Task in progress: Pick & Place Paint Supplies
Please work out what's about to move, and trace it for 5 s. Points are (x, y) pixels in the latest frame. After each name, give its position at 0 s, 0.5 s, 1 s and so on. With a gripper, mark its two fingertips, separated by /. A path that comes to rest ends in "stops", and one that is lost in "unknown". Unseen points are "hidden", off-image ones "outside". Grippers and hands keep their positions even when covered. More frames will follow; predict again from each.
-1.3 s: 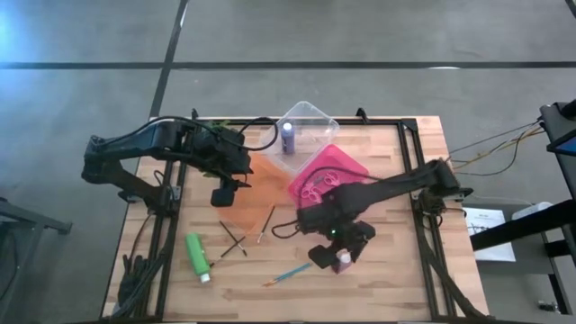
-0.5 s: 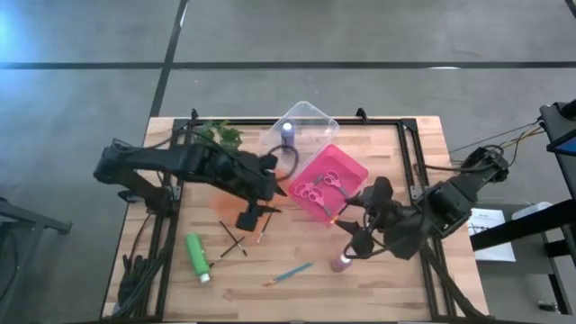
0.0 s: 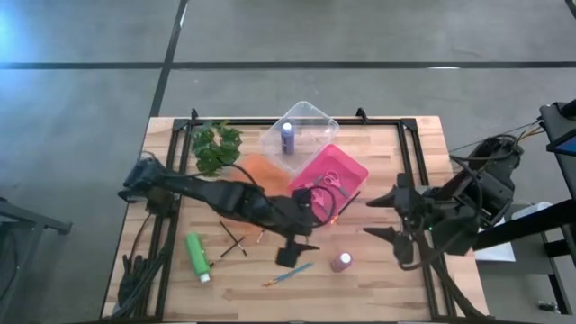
pink paint bottle: (341, 262) (341, 262) (341, 262) (341, 262) (341, 262) (341, 262) (341, 258) (336, 212) (321, 145) (311, 124) (307, 135)
robot's left gripper: (324, 226)/(319, 250) (348, 245)/(344, 264) (349, 253)/(345, 271) (351, 250)/(348, 268) (350, 252)/(347, 270) (349, 257)/(348, 267) (349, 250)/(348, 258) (341, 197)/(343, 206) (323, 126)/(328, 132) (304, 108)/(310, 113) (305, 117)/(311, 120)
robot's right gripper: (364, 229)/(367, 205) (378, 241)/(378, 218) (378, 240)/(378, 216) (378, 238)/(378, 214) (378, 237)/(378, 214) (378, 238)/(378, 215) (378, 239)/(378, 216) (380, 237)/(380, 214) (382, 231)/(382, 208) stops

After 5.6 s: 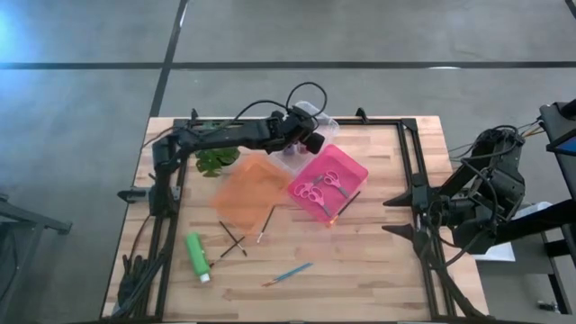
robot's left gripper: (304, 124)/(310, 128) (304, 129)/(310, 133) (305, 133)/(310, 136) (301, 132)/(315, 139) (306, 123)/(320, 129) (312, 162)/(309, 179) (242, 254)/(229, 273) (212, 273)/(196, 286) (210, 273)/(200, 278) stops
robot's right gripper: (382, 227)/(383, 205) (381, 226)/(383, 204) (381, 226)/(383, 204) (381, 226)/(383, 204) (381, 226)/(383, 205) (380, 227)/(382, 205) (380, 231)/(381, 208) (380, 230)/(381, 208) (380, 236)/(380, 214) stops

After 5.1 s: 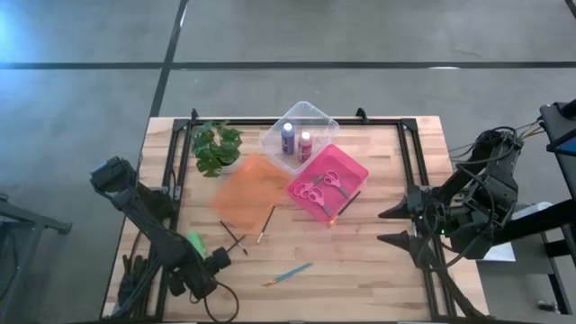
green paint bottle: (201, 256) (202, 257) (207, 272) (252, 250) (303, 178) (298, 129) (291, 135) (284, 141) (279, 144) (289, 147) (291, 150)
robot's left gripper: (213, 276)/(204, 281) (214, 278)/(208, 283) (224, 283)/(219, 290) (272, 253)/(271, 263) (317, 160)/(322, 168) (304, 106)/(311, 112) (292, 118)/(299, 122) (285, 128)/(291, 131) (279, 130)/(285, 133) (291, 129)/(297, 132) (292, 134)/(298, 137)
robot's right gripper: (377, 237)/(378, 217) (377, 237)/(379, 217) (378, 238)/(378, 216) (381, 245)/(379, 222) (388, 247)/(384, 224) (387, 244)/(384, 221) (385, 240)/(383, 218) (383, 238)/(382, 215) stops

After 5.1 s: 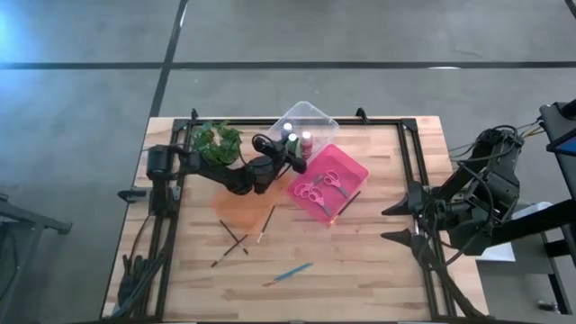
green paint bottle: (292, 150) (289, 150) (289, 150) (289, 149) (290, 149) (306, 146) (327, 142) (334, 152) (339, 166) stops
robot's left gripper: (292, 135)/(298, 138) (290, 136)/(296, 139) (289, 135)/(295, 138) (288, 132)/(294, 135) (291, 134)/(297, 137) (291, 118)/(297, 122) (307, 111)/(312, 117) (312, 130)/(312, 140) (312, 138)/(311, 147) stops
robot's right gripper: (381, 235)/(382, 214) (381, 234)/(382, 214) (380, 233)/(382, 213) (381, 233)/(382, 212) (380, 232)/(382, 211) (377, 224)/(380, 201) (357, 228)/(359, 205) (350, 210)/(354, 188) (342, 201)/(345, 177) (345, 196)/(347, 172) (347, 195)/(348, 173)

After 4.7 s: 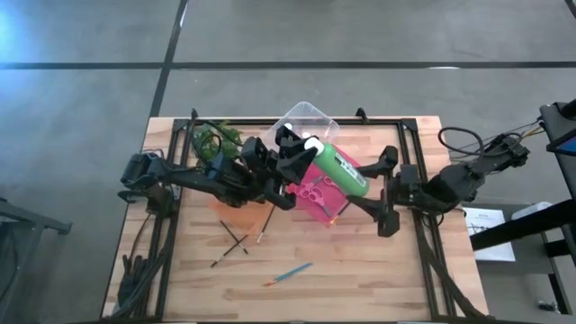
green paint bottle: (338, 167) (338, 166) (341, 168) (345, 180) (349, 186) (350, 187) (337, 178) (316, 164) (295, 150) (290, 149) (289, 150)
robot's left gripper: (315, 140)/(314, 149) (315, 139)/(314, 149) (319, 144)/(318, 154) (324, 161)/(323, 171) (329, 170)/(329, 181) (329, 171)/(329, 181) (332, 176)/(332, 187) (327, 166)/(330, 176) (303, 135)/(309, 142) (286, 129)/(292, 134) (291, 130)/(296, 134)
robot's right gripper: (346, 196)/(348, 171) (347, 194)/(348, 176) (352, 196)/(352, 177) (357, 204)/(356, 185) (360, 208)/(358, 189) (360, 208)/(358, 189) (361, 210)/(358, 181) (367, 207)/(363, 176) (368, 207)/(363, 177) (367, 203)/(363, 175) (360, 203)/(359, 177)

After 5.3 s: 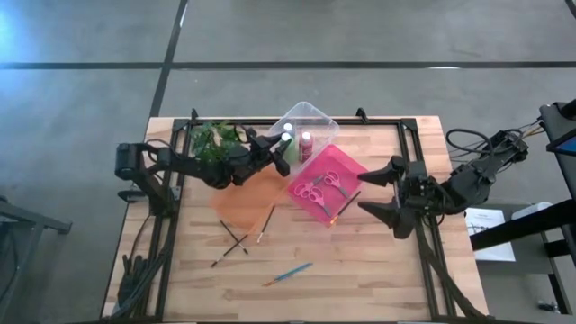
robot's left gripper: (287, 134)/(291, 139) (290, 139)/(294, 143) (290, 141)/(294, 146) (290, 141)/(295, 145) (290, 141)/(295, 146) (290, 141)/(296, 147) (290, 140)/(296, 146) (299, 145)/(300, 146) (297, 142)/(298, 142) stops

